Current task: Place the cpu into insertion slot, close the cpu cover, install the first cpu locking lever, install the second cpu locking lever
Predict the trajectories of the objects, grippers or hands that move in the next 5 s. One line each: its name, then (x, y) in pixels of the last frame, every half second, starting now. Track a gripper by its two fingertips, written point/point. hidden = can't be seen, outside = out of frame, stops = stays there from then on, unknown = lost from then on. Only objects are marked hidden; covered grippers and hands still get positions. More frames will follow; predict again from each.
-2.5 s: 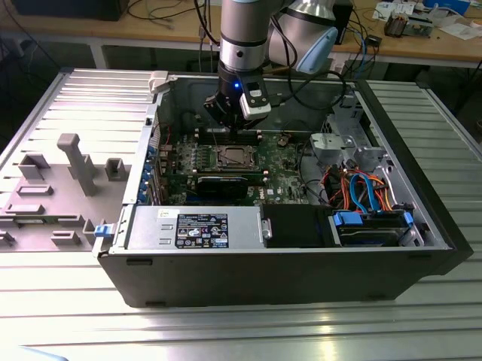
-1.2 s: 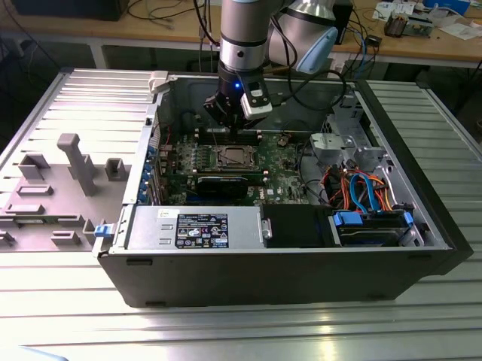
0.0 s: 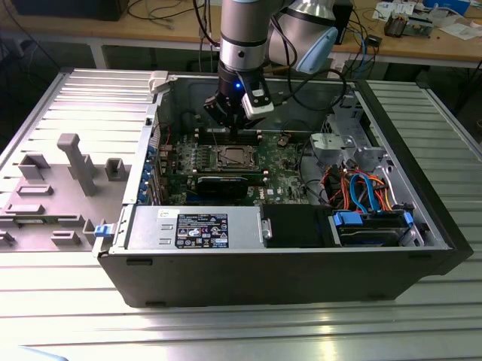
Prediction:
gripper: (234, 140)/(233, 140) (234, 140)/(233, 140) (234, 140)/(233, 140) (234, 140)/(233, 140) (234, 140)/(233, 140) (233, 140)/(233, 140) (232, 138)/(232, 138) (228, 137)/(227, 137) (223, 137)/(223, 137) (218, 136)/(217, 136) (211, 133)/(210, 133)

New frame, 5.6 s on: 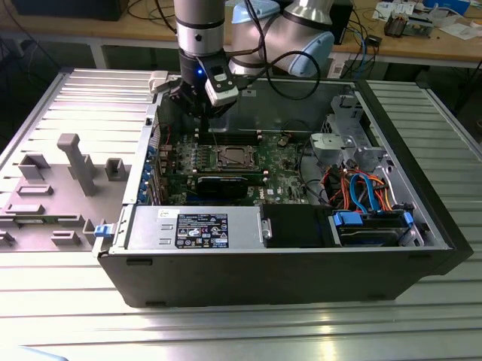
first cpu locking lever: (213, 134) (213, 134) (213, 134) (214, 134) (215, 133) (217, 133) (218, 133) (225, 136) (230, 138) stops
gripper: (205, 131)/(205, 131) (205, 127)/(205, 127) (206, 125)/(205, 125) (207, 126)/(207, 126) (209, 126)/(209, 126) (213, 126)/(213, 126) (215, 127)/(215, 127) (217, 128)/(217, 128) (217, 128)/(217, 128) (217, 131)/(217, 131) (220, 134)/(220, 134)

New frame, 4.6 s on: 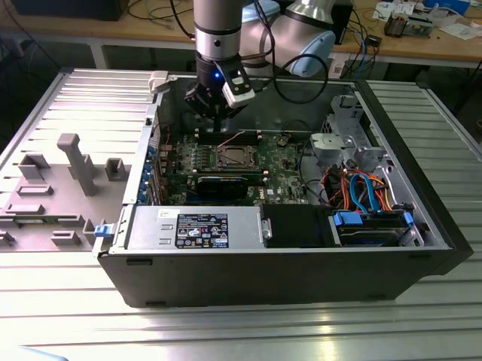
gripper: (218, 131)/(217, 131) (221, 134)/(220, 134) (222, 136)/(221, 136) (222, 138)/(222, 138) (223, 139)/(223, 139) (225, 141)/(225, 141) (226, 142)/(226, 142) (227, 143)/(227, 143) (229, 143)/(228, 143) (231, 144)/(230, 144) (233, 144)/(232, 144)

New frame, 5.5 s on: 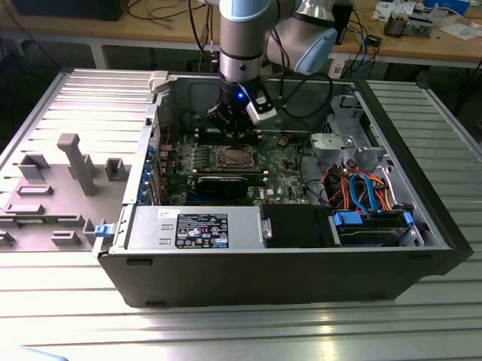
gripper: (236, 144)/(236, 144) (239, 144)/(238, 144) (241, 145)/(241, 145) (243, 143)/(242, 143) (243, 141)/(243, 141) (243, 147)/(243, 147) (244, 151)/(243, 151) stops

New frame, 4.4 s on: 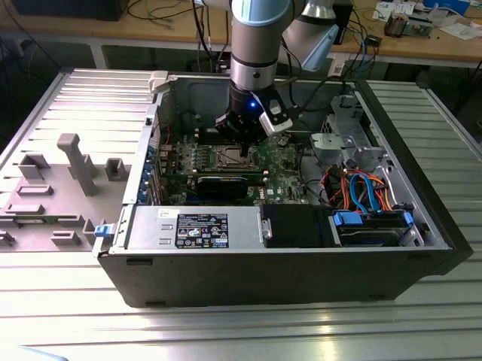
gripper: (244, 154)/(244, 154) (244, 154)/(244, 154) (245, 157)/(245, 157) (248, 162)/(247, 162) (249, 166)/(249, 166) (239, 165)/(239, 165) (221, 167)/(220, 167) (218, 167)/(218, 167) (216, 165)/(216, 165) (215, 164)/(215, 164) (216, 156)/(215, 156)

